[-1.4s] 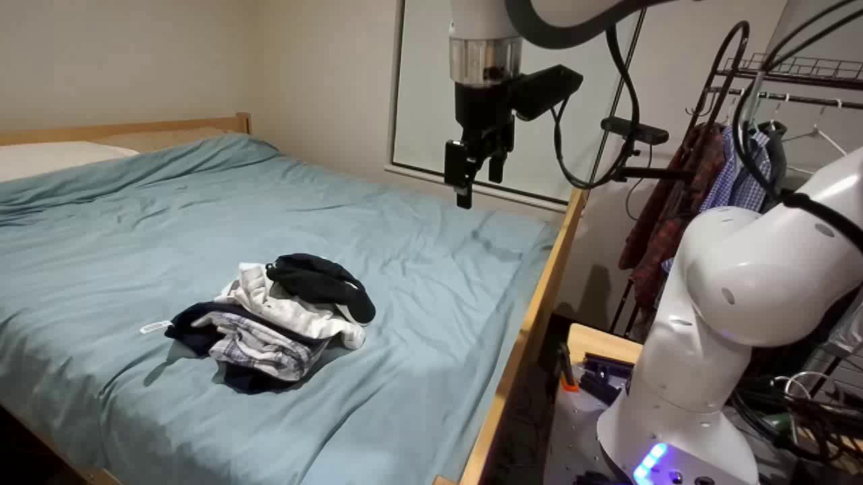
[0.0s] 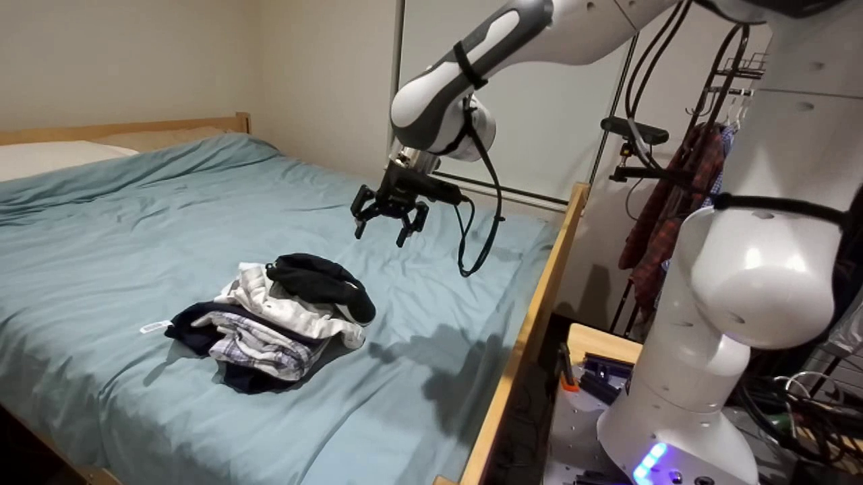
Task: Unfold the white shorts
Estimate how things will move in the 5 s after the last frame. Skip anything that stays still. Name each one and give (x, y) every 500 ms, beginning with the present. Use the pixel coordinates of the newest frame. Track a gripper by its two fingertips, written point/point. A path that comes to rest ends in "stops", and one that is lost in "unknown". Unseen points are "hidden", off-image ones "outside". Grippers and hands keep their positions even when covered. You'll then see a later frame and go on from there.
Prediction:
gripper: (398, 245)/(360, 238) (389, 251)/(349, 243) (351, 286)/(309, 273) (328, 298)/(296, 276) (310, 311)/(290, 292) (298, 306)/(291, 299) (287, 294)/(281, 288) (288, 301)/(266, 284) (307, 303)/(275, 282) (301, 301)/(284, 291) (297, 297)/(291, 293)

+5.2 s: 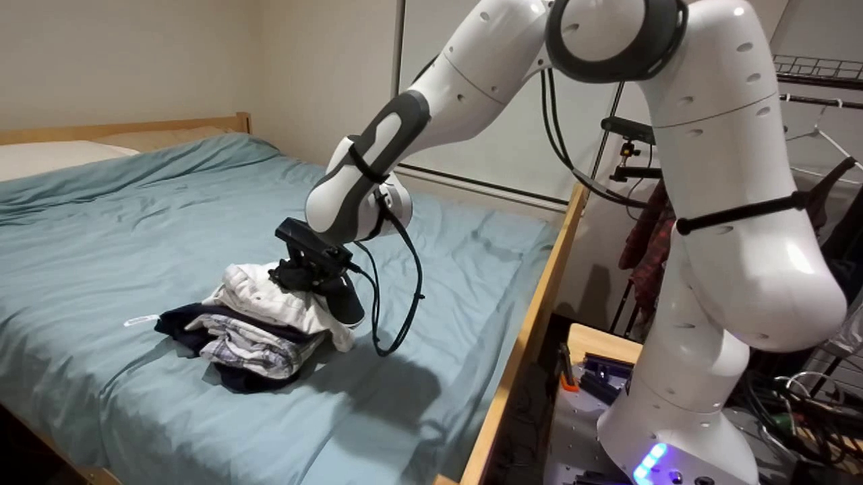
black cap: (320, 287) (354, 270) (389, 254) (408, 244) (396, 248) (366, 254) (284, 262) (311, 216) (325, 204) (289, 253) (267, 282)
white shorts: (280, 303) (315, 295) (349, 286) (377, 283) (391, 290) (402, 296) stops
gripper: (307, 289)/(301, 285) (363, 262)/(357, 259) (396, 252)/(390, 249) (434, 236)/(429, 233) (424, 226)/(418, 223) (341, 250)/(334, 248) (275, 256)/(266, 254) (313, 207)/(306, 205) (330, 186)/(324, 184) (299, 211)/(290, 208) (300, 212)/(276, 204)

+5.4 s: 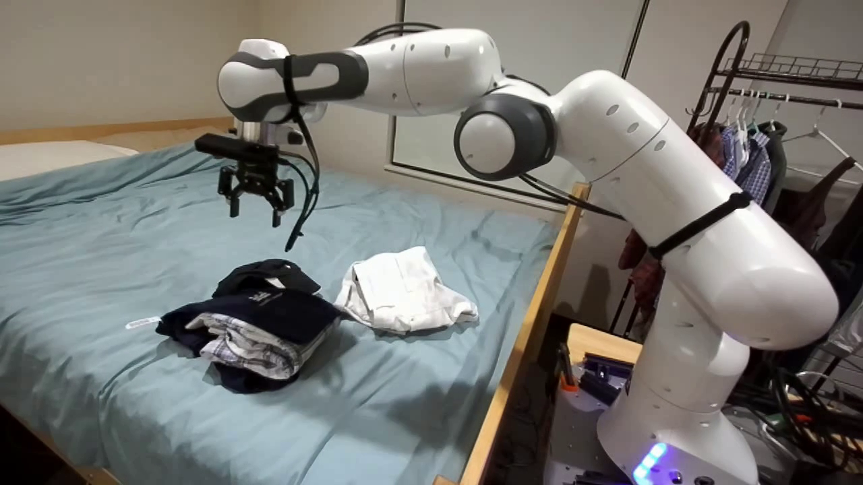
gripper: (276, 225)/(238, 216) (233, 243)/(183, 235) (271, 238)/(220, 233) (262, 277)/(209, 282) (299, 258)/(254, 273) (312, 252)/(275, 270) (314, 252)/(276, 271) (345, 271)/(308, 289) (389, 281)/(355, 299) (386, 287)/(351, 305) (395, 291)/(360, 306)

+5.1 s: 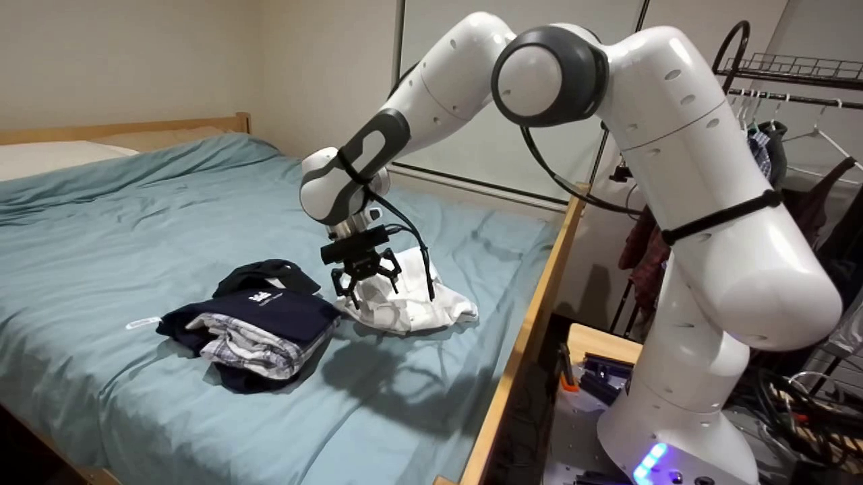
gripper: (396, 293)/(361, 306) (397, 306)/(365, 318) (392, 295)/(370, 304) (383, 292)/(377, 294) (379, 295)/(377, 296) (359, 220)/(357, 221) (368, 175)/(354, 178) (368, 222)/(336, 233) (378, 243)/(345, 261) (375, 260)/(341, 277) (377, 272)/(344, 290)

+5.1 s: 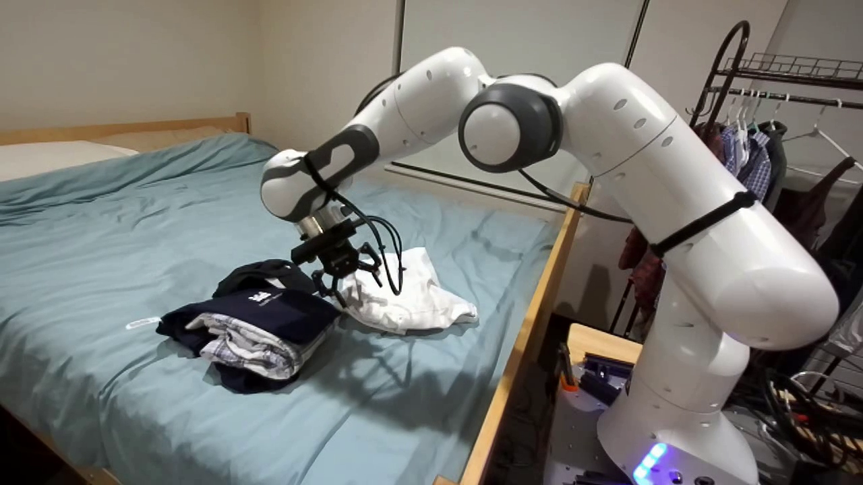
white shorts: (402, 294) (403, 299) (402, 298) (402, 298) (402, 298) (397, 289) (371, 239) (360, 170) (375, 189) (405, 231) (421, 248)
gripper: (381, 286)/(348, 305) (395, 321)/(365, 339) (398, 304)/(368, 320) (393, 297)/(373, 307) (385, 304)/(380, 306) (375, 266)/(373, 267) (377, 179)/(375, 180) (370, 87)/(368, 87) (384, 112)/(383, 112) (426, 178)/(425, 178) (462, 196)/(460, 196)

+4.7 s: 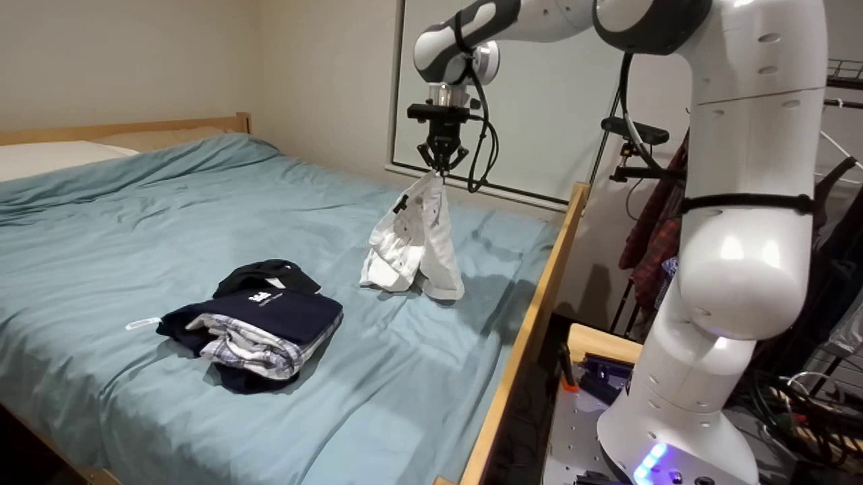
white shorts: (415, 243) (423, 251) (423, 258) (414, 271) (407, 275) (408, 277) stops
gripper: (441, 185)/(440, 185) (468, 200)/(467, 199) (473, 218)/(471, 217) (420, 239)/(419, 238) (397, 252)/(395, 251) (395, 262)/(393, 261) (395, 280)/(393, 281) (391, 296)/(383, 301) (387, 283)/(365, 295) (394, 267)/(369, 284) (394, 269)/(378, 279)

